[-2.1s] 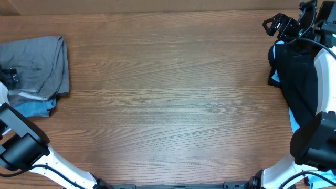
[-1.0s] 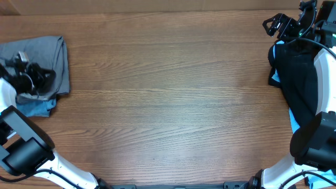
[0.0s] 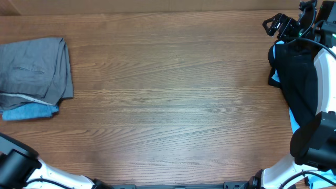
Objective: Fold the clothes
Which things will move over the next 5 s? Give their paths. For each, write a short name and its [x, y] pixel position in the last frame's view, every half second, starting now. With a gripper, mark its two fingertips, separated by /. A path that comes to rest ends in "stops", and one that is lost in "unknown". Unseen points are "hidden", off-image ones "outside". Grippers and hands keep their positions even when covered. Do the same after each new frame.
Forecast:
robot's left gripper: outside [15, 80]/[15, 80] [4, 37]/[4, 36] [27, 50]/[27, 50] outside outside outside [115, 18]/outside stops
robot's right gripper: [263, 24]/[281, 35] [263, 24]/[281, 35] [263, 24]/[281, 35] [263, 24]/[281, 35] [263, 24]/[281, 35] [263, 24]/[281, 35] [263, 24]/[281, 35] [263, 24]/[281, 35] [248, 24]/[268, 32] [269, 151]/[299, 110] [250, 124]/[282, 111]

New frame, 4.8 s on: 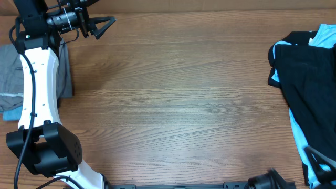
robot's left gripper: [114, 18]/outside [114, 18]/outside [114, 18]/outside [114, 18]/outside [114, 31]/[117, 7] [3, 99]/[40, 73] [35, 108]/[64, 89] [66, 123]/[90, 108] [84, 113]/[113, 110] [88, 111]/[117, 110] [88, 111]/[117, 110]
robot's right gripper: [271, 168]/[305, 145] [238, 108]/[267, 97] [230, 110]/[255, 105] stops

